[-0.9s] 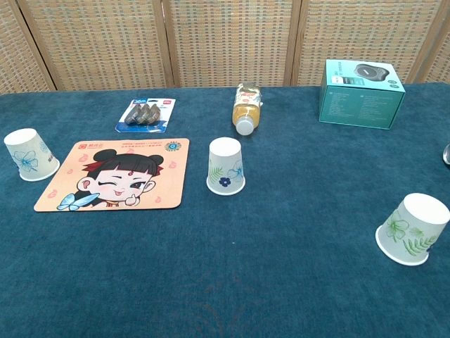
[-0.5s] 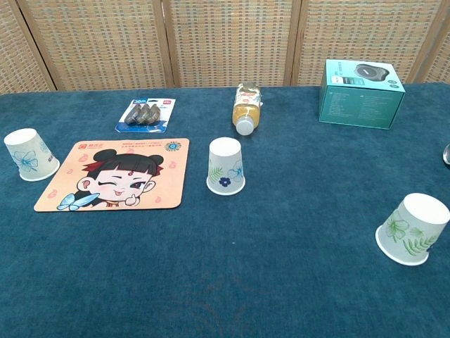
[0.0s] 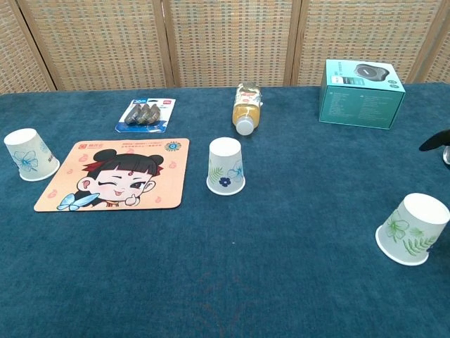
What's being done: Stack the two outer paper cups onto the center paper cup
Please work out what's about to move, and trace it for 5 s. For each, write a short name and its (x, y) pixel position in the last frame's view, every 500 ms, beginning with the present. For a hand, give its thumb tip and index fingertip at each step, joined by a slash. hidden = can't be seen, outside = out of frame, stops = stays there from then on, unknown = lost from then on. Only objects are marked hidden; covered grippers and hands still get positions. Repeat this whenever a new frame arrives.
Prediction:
paper cup with green leaf print: (413, 230) (413, 230) (409, 227) (353, 164) (278, 116) (226, 125) (224, 130) (226, 155) (226, 162) stops
right robot hand: (449, 225)/(420, 149) (448, 244)/(394, 179) (416, 232)/(396, 202) (360, 169)/(340, 138) (281, 119)/(264, 89) (221, 128)/(208, 100) (216, 132)/(205, 106) (229, 135)/(195, 77) (338, 139)/(299, 48) outside outside

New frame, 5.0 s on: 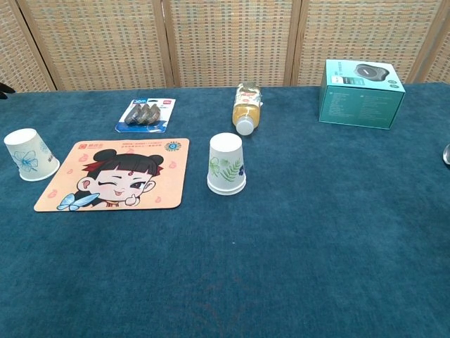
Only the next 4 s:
paper cup with blue flower print: (32, 155) (32, 155) (51, 135) (108, 108) (197, 100) (219, 120) (223, 138) (226, 152) (226, 156)
left robot hand: (0, 141)/(15, 92) (24, 156)/(42, 121) (45, 138)/(58, 108) (100, 111)/(111, 82) (189, 102)/(206, 71) (212, 120)/(229, 87) (213, 124)/(242, 67) (179, 112)/(207, 35) (111, 84)/(123, 0)

